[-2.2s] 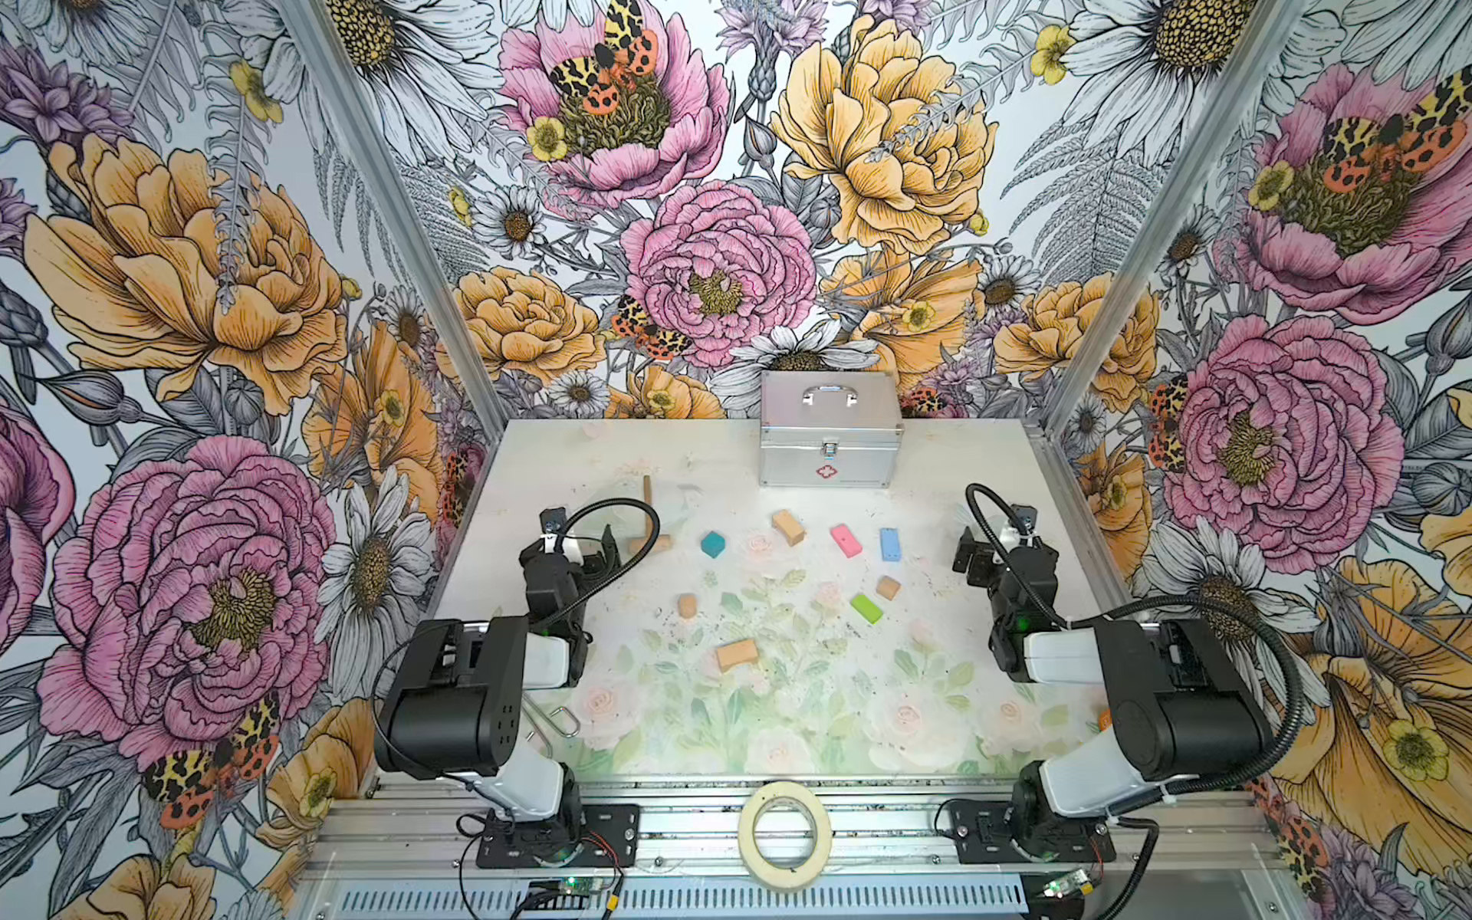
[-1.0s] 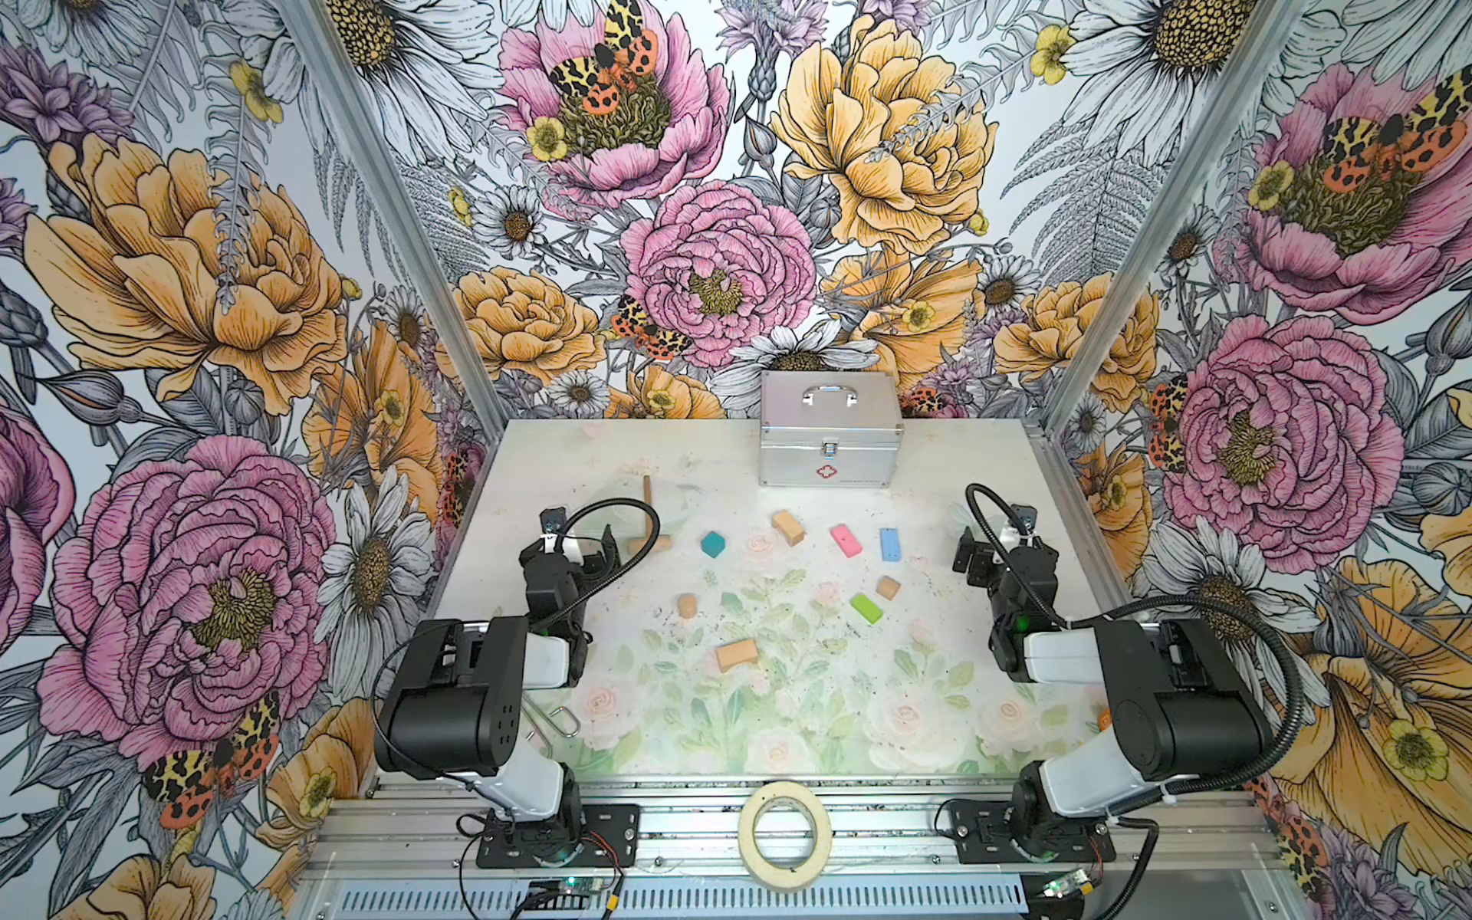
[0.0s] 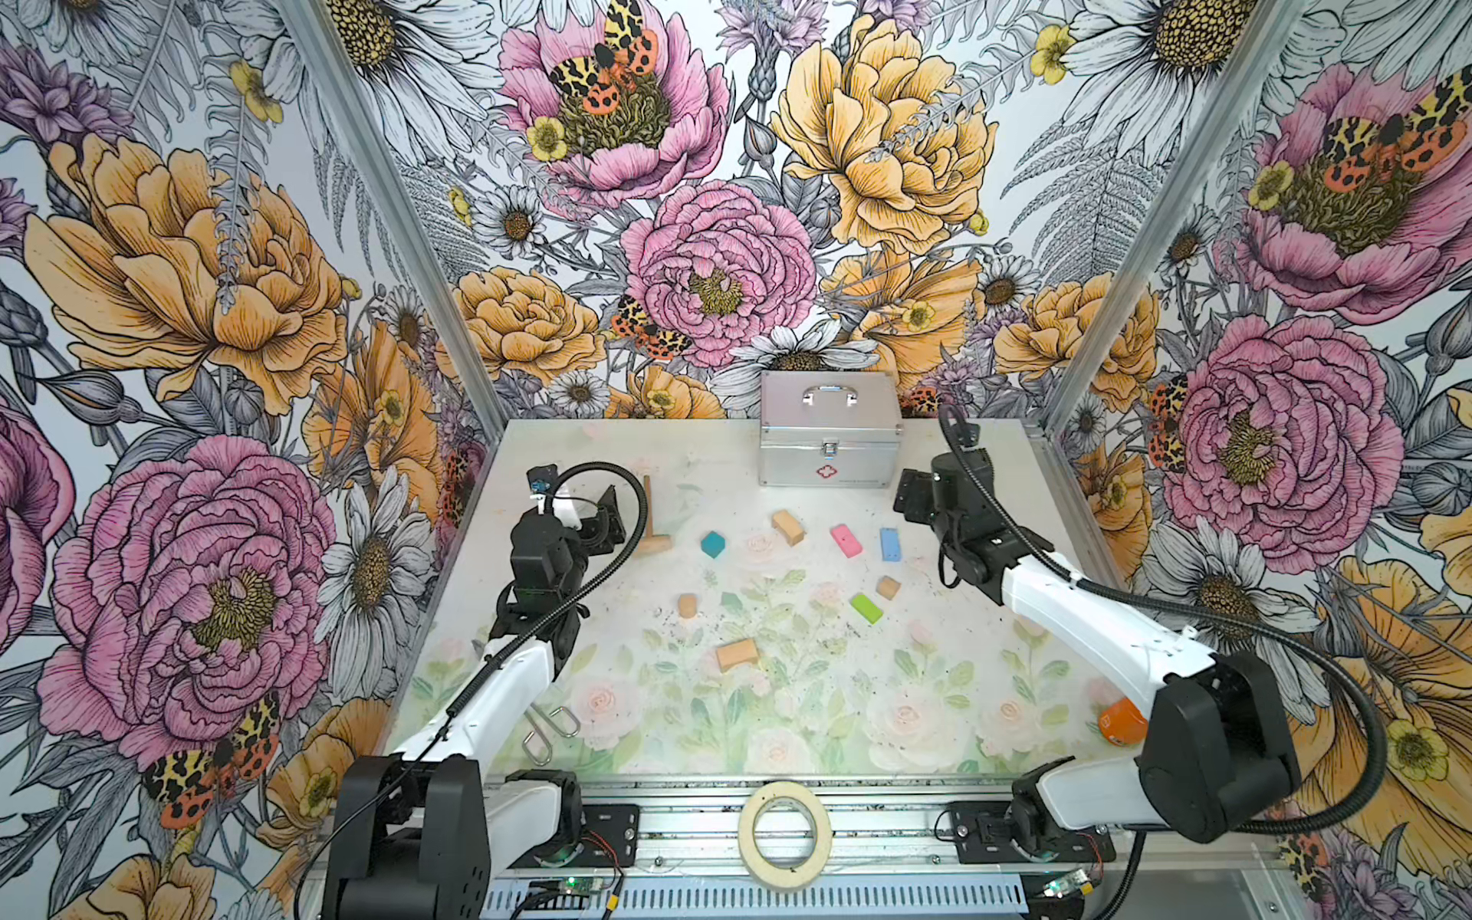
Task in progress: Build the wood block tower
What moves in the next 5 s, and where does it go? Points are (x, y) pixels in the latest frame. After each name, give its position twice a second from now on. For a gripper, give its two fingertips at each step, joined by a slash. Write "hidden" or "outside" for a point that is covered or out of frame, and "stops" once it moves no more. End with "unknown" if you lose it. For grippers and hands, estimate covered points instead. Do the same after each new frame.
left gripper: (573, 497)/(612, 495) (590, 500)/(631, 498) (592, 502)/(633, 500) (593, 503)/(634, 501) (590, 501)/(631, 498) (587, 499)/(628, 497) (588, 501)/(630, 498) (589, 501)/(630, 499) (589, 501)/(630, 499) (595, 500)/(637, 498) (607, 502)/(648, 500)
right gripper: (897, 504)/(929, 511) (800, 503)/(840, 510) (766, 502)/(812, 513) (753, 506)/(807, 531) (754, 514)/(812, 543) (755, 516)/(812, 545) (759, 517)/(810, 545) (765, 524)/(811, 548) (772, 539)/(818, 551) (777, 557)/(822, 558) (779, 570)/(822, 567)

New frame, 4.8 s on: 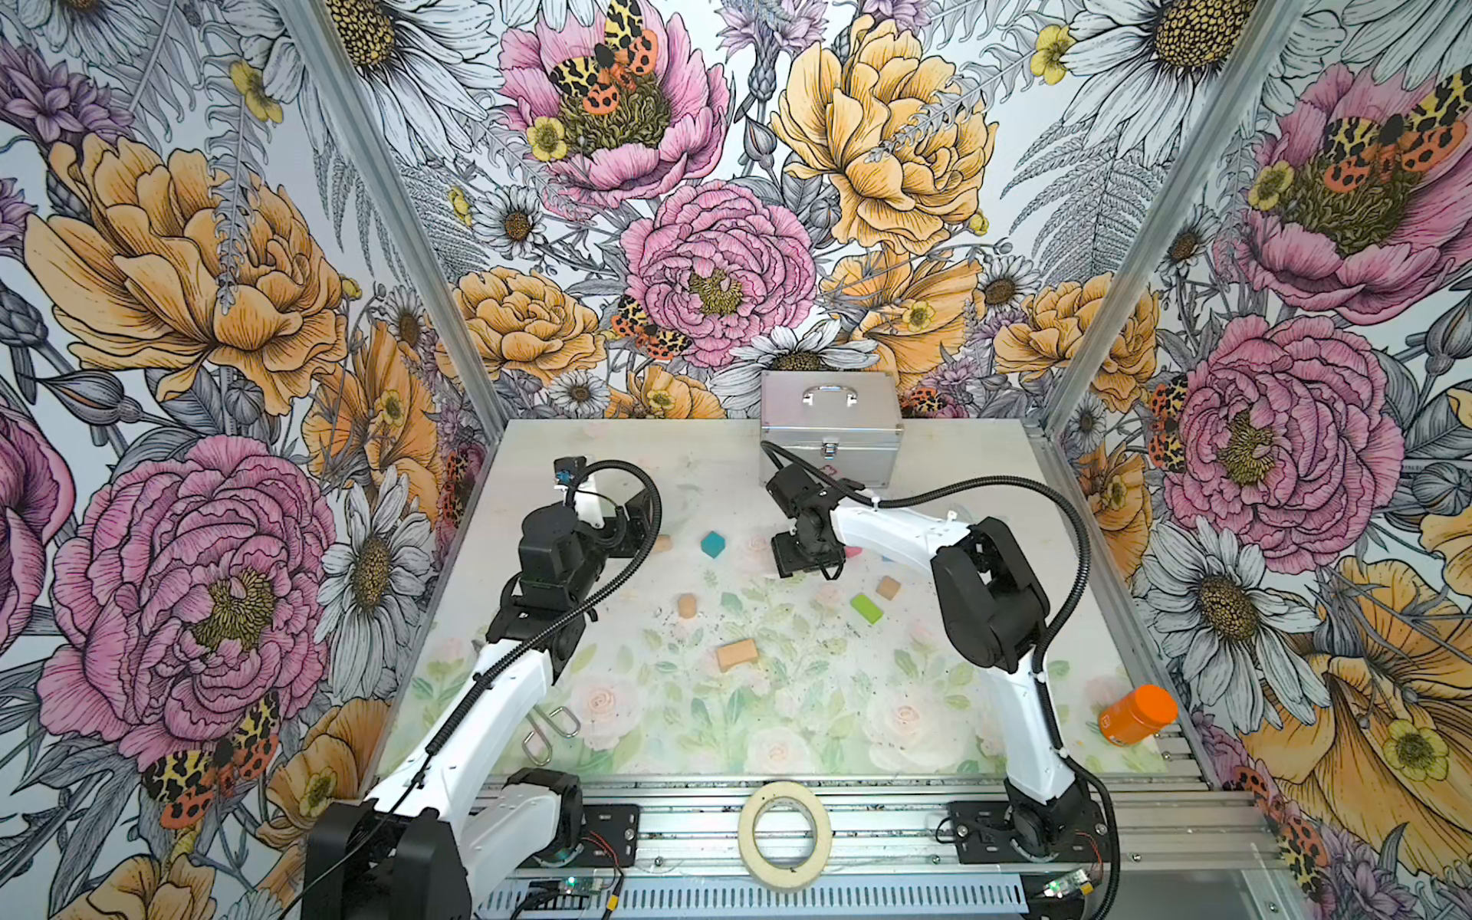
left gripper: (603, 499)/(644, 497) (612, 506)/(653, 504) (614, 508)/(655, 506) (616, 510)/(657, 508) (618, 512)/(659, 510) (629, 508)/(671, 505) (647, 499)/(689, 496) (689, 516)/(731, 517) (705, 613)/(752, 615) (710, 642)/(761, 641) (710, 649)/(764, 645)
right gripper: (780, 568)/(823, 566) (777, 573)/(821, 568) (777, 575)/(821, 570) (777, 565)/(824, 560) (777, 556)/(827, 549) (800, 525)/(843, 527) (837, 480)/(869, 498) (865, 454)/(895, 477) (878, 459)/(908, 482) stops

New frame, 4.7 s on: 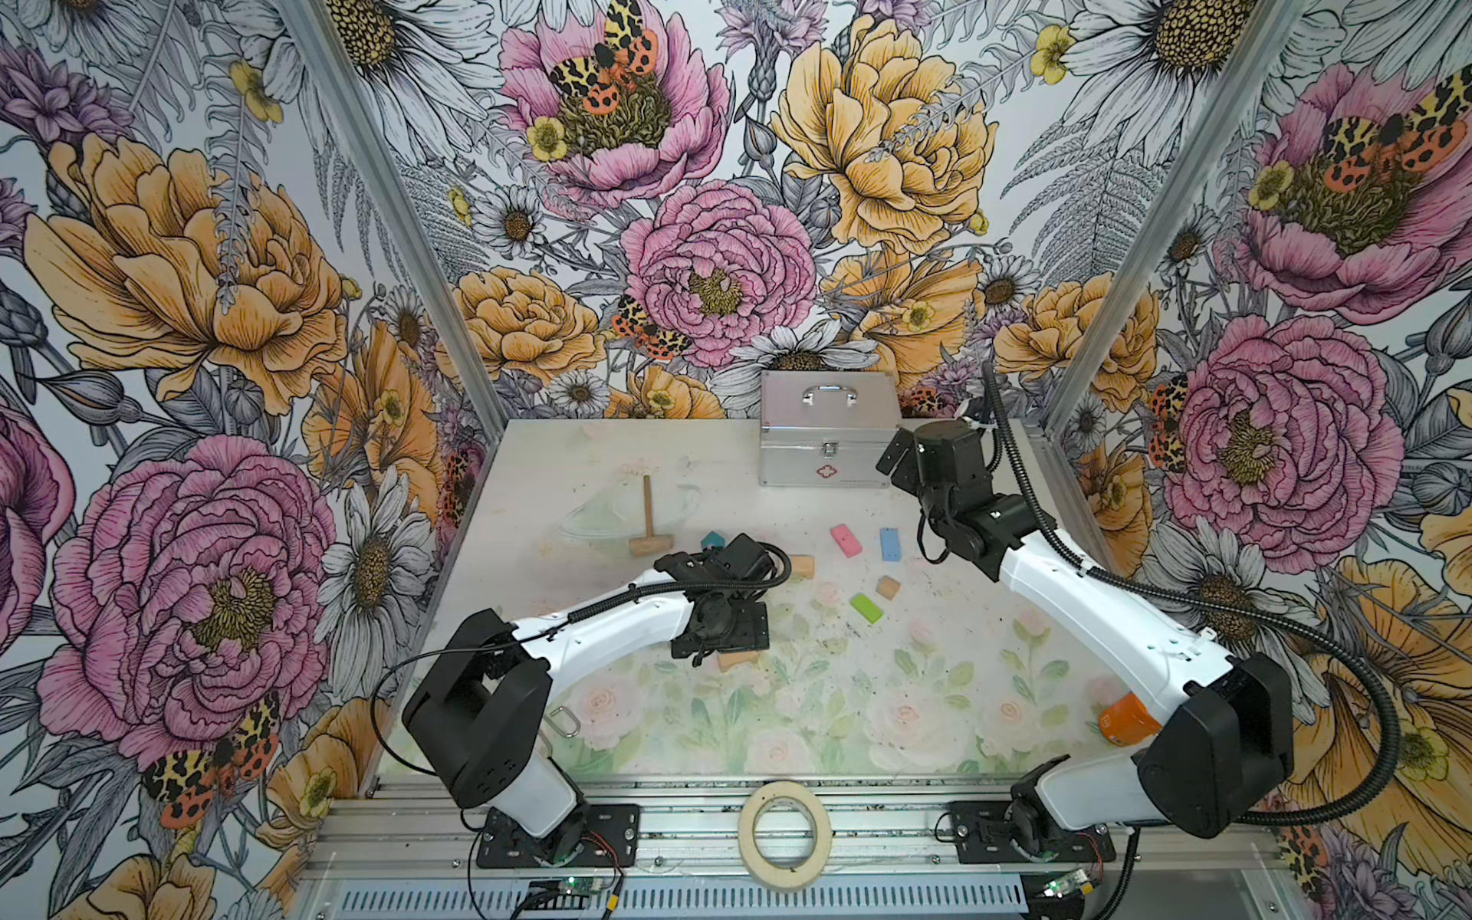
wooden arch block: (736, 653) (736, 653) (736, 653) (736, 653) (736, 653) (744, 643) (766, 618) (787, 593) (792, 588) stops
left gripper: (711, 646)/(764, 644) (710, 650)/(764, 646) (709, 654)/(765, 647) (708, 658)/(766, 649) (711, 658)/(763, 650) (722, 647)/(769, 642) (744, 619)/(789, 619) (766, 591)/(810, 596) (769, 588)/(815, 591) stops

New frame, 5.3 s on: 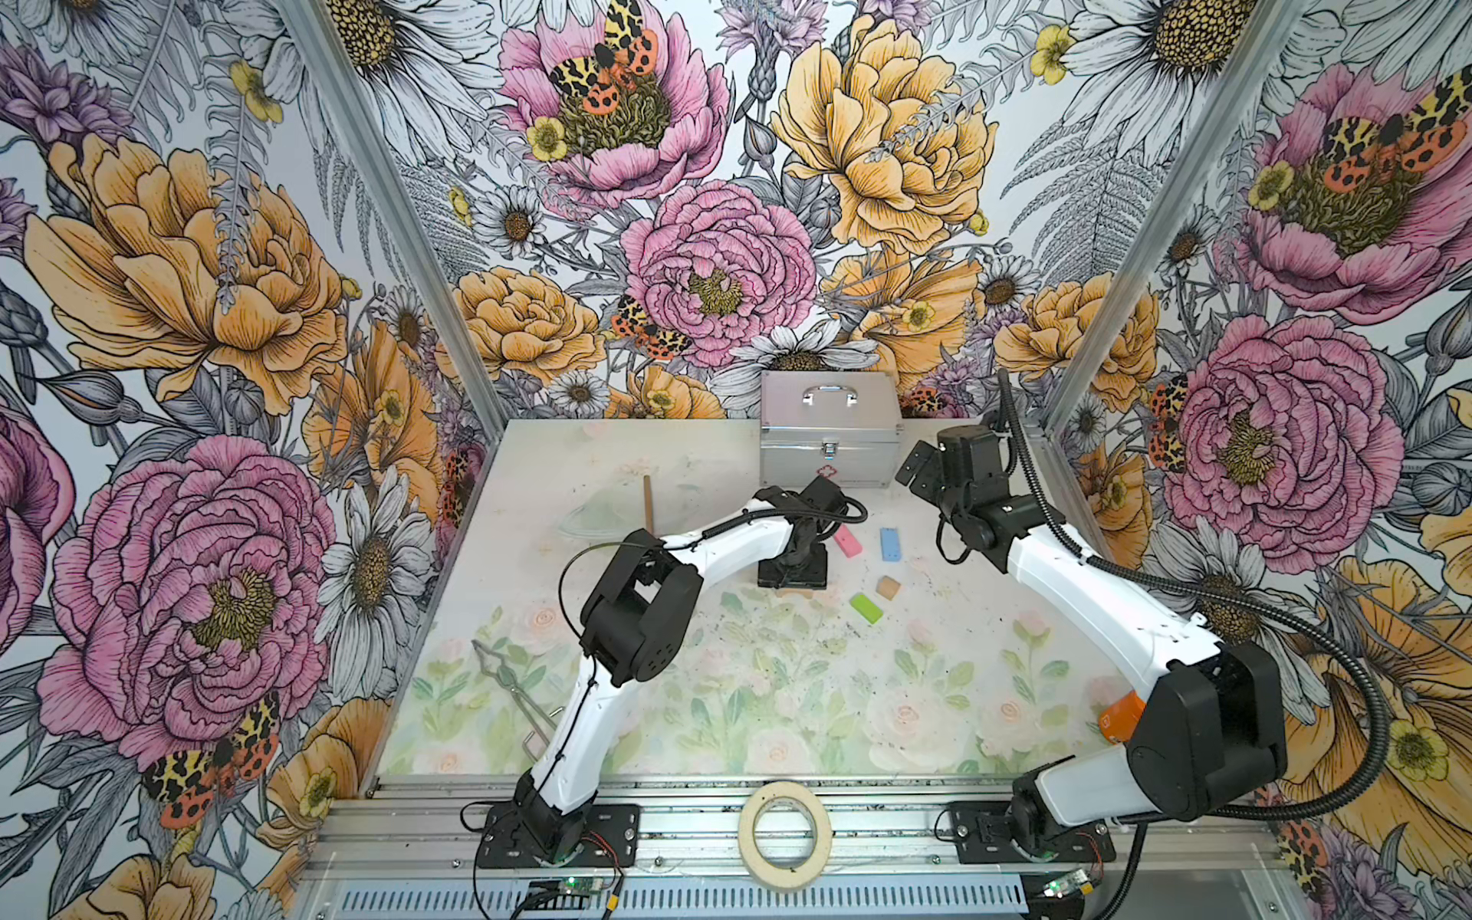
left gripper: (770, 582)/(817, 584) (768, 584)/(819, 586) (768, 581)/(819, 583) (765, 580)/(822, 582) (760, 576)/(828, 578) (762, 559)/(830, 561) (765, 542)/(832, 544) (737, 554)/(765, 551) (729, 561)/(738, 554) (738, 563)/(746, 554) (744, 566)/(752, 558)
right gripper: (897, 474)/(927, 497) (897, 474)/(927, 497) (899, 476)/(929, 499) (900, 476)/(930, 499) (901, 477)/(930, 499) (897, 480)/(925, 501) (893, 482)/(919, 503) (863, 488)/(878, 502) (829, 505)/(837, 515) (817, 524)/(823, 533) (818, 539)/(823, 548)

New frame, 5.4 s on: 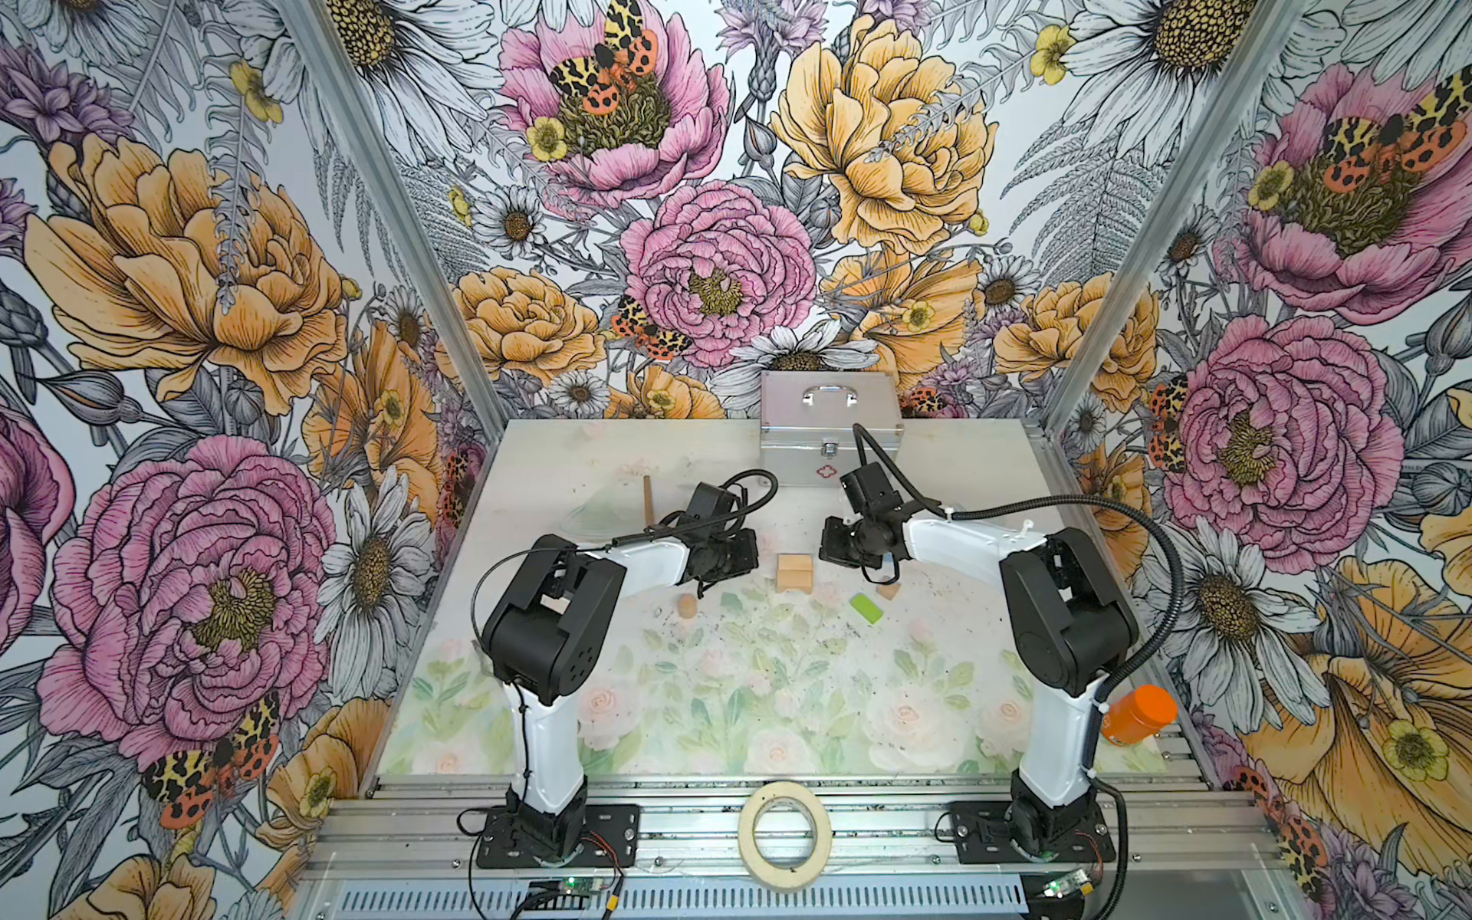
left gripper: (750, 568)/(757, 561) (757, 569)/(763, 562) (762, 571)/(767, 562) (767, 572)/(771, 563) (769, 573)/(773, 563) (770, 573)/(775, 563) (770, 573)/(775, 563) (769, 573)/(774, 563) (761, 564)/(768, 555) (724, 544)/(736, 539) (682, 559)/(696, 555)
right gripper: (819, 552)/(823, 561) (818, 553)/(822, 562) (815, 556)/(819, 565) (813, 558)/(815, 567) (811, 560)/(814, 569) (810, 562)/(813, 571) (810, 563)/(812, 573) (810, 563)/(812, 573) (816, 561)/(819, 570) (837, 550)/(853, 557) (841, 523)/(876, 525)

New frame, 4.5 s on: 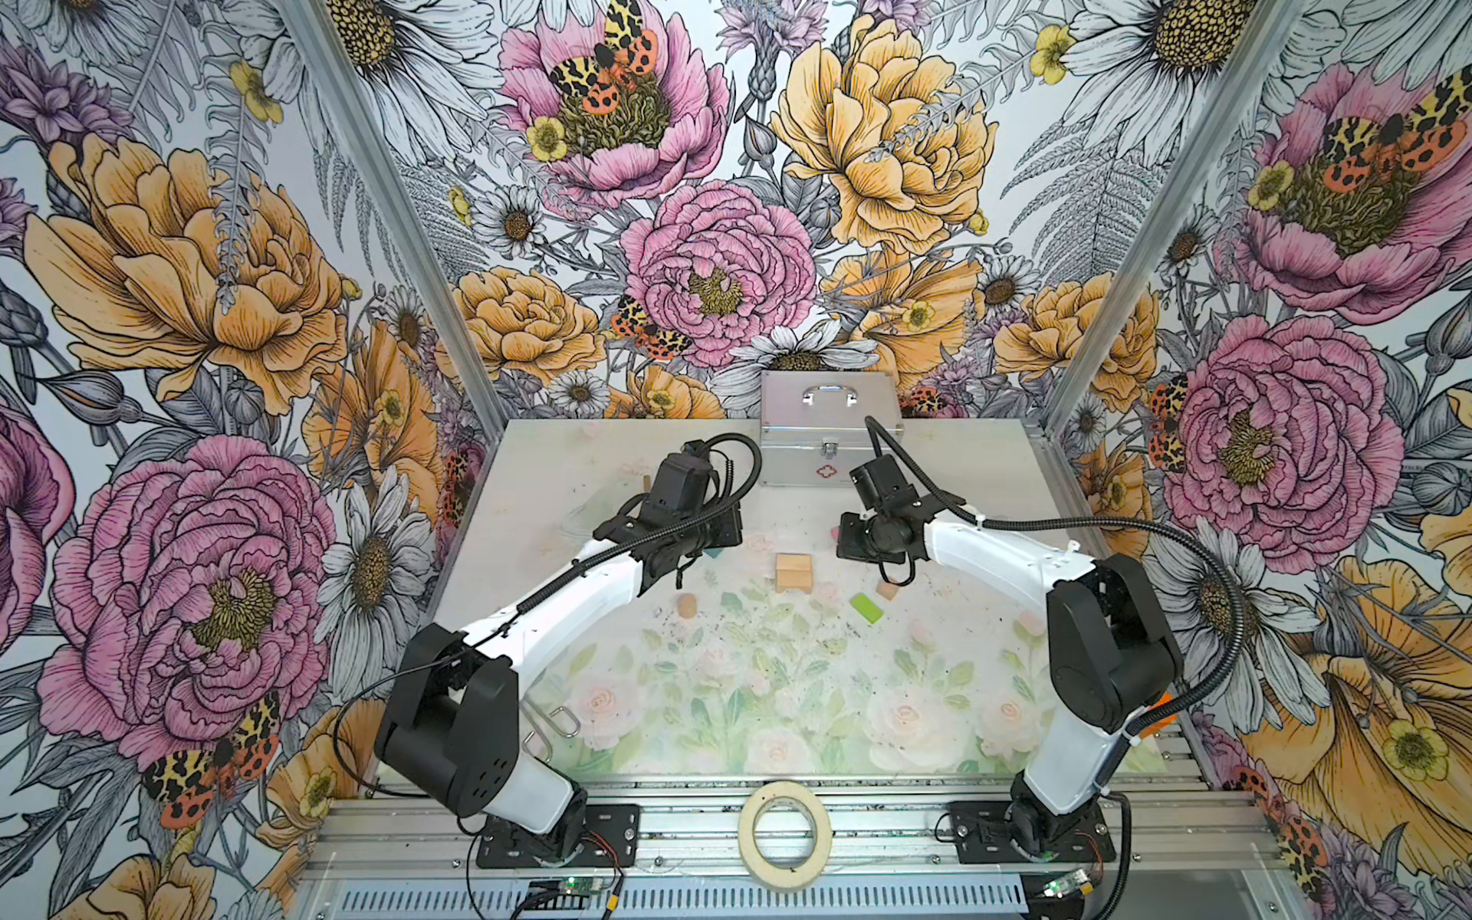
pink block: (844, 538) (844, 538) (844, 538) (844, 538) (847, 538) (851, 538) (853, 536) (822, 549) (791, 564) stops
left gripper: (727, 543)/(738, 538) (683, 559)/(697, 554) (672, 563)/(686, 558) (669, 562)/(683, 558) (669, 561)/(683, 557) (669, 561)/(683, 557) (667, 563)/(681, 558) (663, 567)/(677, 563) stops
right gripper: (837, 552)/(851, 559) (842, 522)/(876, 524) (836, 531)/(878, 532) (834, 537)/(877, 535) (834, 542)/(873, 537) (837, 543)/(868, 538) (839, 541)/(867, 536) (807, 552)/(836, 550) (776, 566)/(806, 566) stops

